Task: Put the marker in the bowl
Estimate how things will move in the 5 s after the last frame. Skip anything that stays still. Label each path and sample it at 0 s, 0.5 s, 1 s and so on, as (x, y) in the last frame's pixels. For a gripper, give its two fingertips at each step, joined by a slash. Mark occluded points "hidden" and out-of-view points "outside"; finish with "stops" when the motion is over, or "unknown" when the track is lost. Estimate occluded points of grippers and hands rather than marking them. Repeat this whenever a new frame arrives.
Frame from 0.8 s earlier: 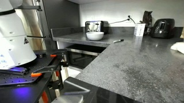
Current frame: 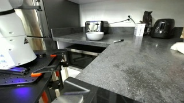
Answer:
marker with black cap: (118, 41) (118, 41) (118, 41) (118, 41) (118, 41) (118, 41) (119, 40) (121, 36) (120, 31) (112, 28) (102, 23)
gripper: outside (100, 16)/(93, 16) (115, 27)/(107, 26) (123, 34)/(114, 33) (123, 38)/(116, 37) (124, 40)/(118, 38) (123, 40)/(121, 40) (123, 37)/(121, 36) (122, 29)/(121, 28) (113, 26)/(112, 26) (102, 19)/(101, 19)

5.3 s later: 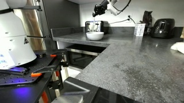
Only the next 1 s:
marker with black cap: (94, 20) (88, 24) (89, 28)
gripper: (94, 17)/(93, 16) (88, 20)/(87, 20) (90, 24)/(88, 23)

